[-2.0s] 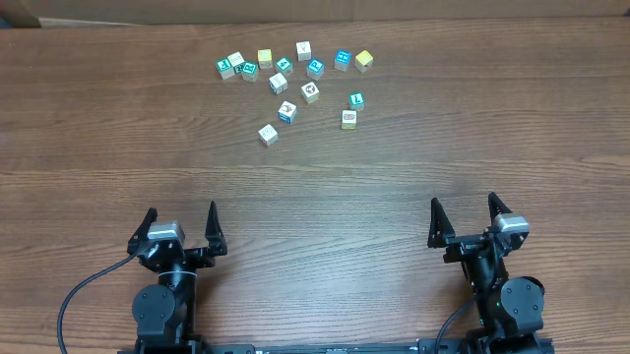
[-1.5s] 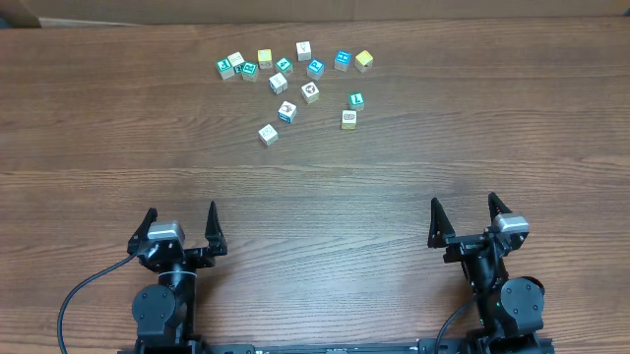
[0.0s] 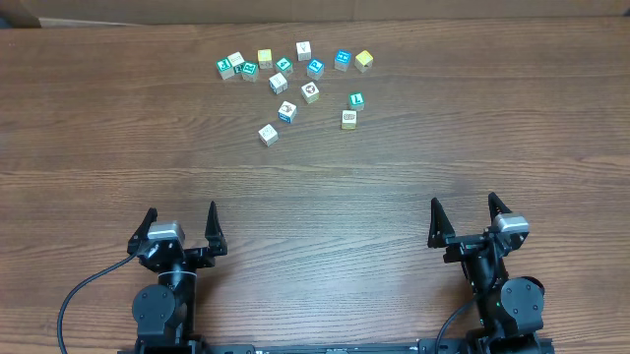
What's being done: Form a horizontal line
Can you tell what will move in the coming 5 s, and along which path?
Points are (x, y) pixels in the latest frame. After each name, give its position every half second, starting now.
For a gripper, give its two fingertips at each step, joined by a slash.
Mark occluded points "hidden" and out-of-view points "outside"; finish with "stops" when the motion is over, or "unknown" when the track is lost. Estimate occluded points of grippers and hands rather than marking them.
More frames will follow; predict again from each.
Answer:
robot's left gripper: (156, 210)/(209, 205) (156, 210)/(209, 205) (156, 210)/(209, 205) (156, 210)/(209, 205) (156, 210)/(209, 205) (141, 201)/(199, 196) (69, 197)/(156, 198) (94, 93)/(178, 106) (147, 76)/(210, 83) (215, 101)/(215, 101) (218, 113)/(227, 112)

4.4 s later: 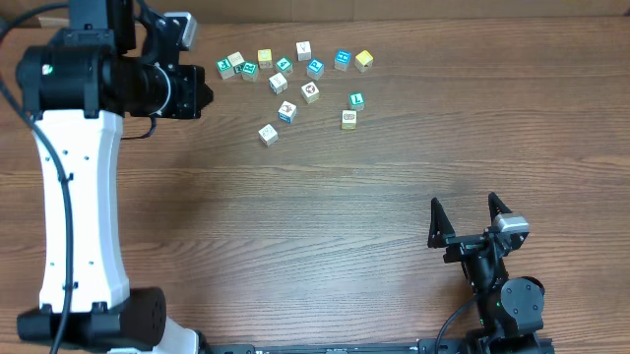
robot's left gripper: (209, 97)/(210, 97) (220, 112)/(229, 111) (200, 113)/(217, 109) (187, 109)/(228, 100) (186, 112)/(237, 100) (214, 115)/(221, 114) (221, 119)/(221, 119) (219, 104)/(222, 103) (215, 112)/(240, 107) (244, 127)/(275, 122) (250, 131)/(283, 122)

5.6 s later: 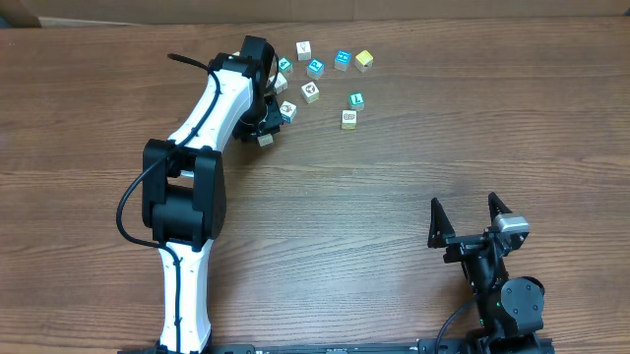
robot's left gripper: (257, 137)/(270, 133) (260, 139)/(273, 136) (265, 143)/(279, 140) (268, 139)/(294, 138) (251, 123)/(281, 122) (250, 129)/(277, 128) (253, 137)/(274, 136) (258, 135)/(271, 134) (263, 137)/(272, 137) (271, 124)/(282, 123) (297, 155)/(308, 154)

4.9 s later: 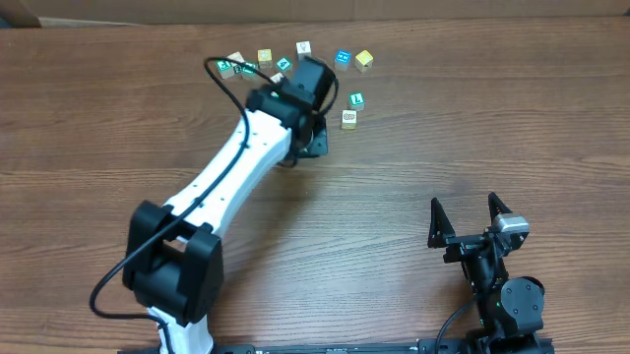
robot's left gripper: (297, 149)/(308, 148) (294, 163)/(304, 162) (292, 163)/(303, 163) (291, 162)/(302, 162) (290, 162)/(302, 162) (289, 163)/(302, 163) (287, 164)/(304, 163) (272, 120)/(307, 119) (263, 74)/(300, 79) (277, 101)/(299, 106) (280, 103)/(297, 106)

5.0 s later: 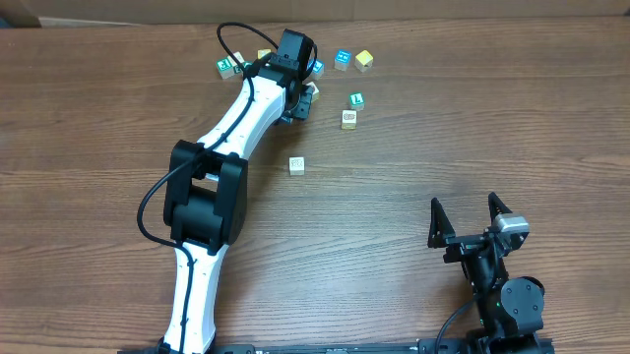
white block with blue side: (287, 112) (287, 112) (288, 114) hidden (289, 114) (289, 114) (289, 112) (294, 111) (323, 131) hidden hidden
robot's left gripper: (280, 103)/(297, 106) (283, 104)/(294, 107) (282, 109)/(298, 111) (282, 111)/(300, 113) (284, 106)/(299, 108) (285, 109)/(297, 111) (285, 111)/(295, 112) (279, 99)/(291, 99) (318, 137)/(331, 136) (318, 157)/(330, 156) (316, 161)/(330, 160)

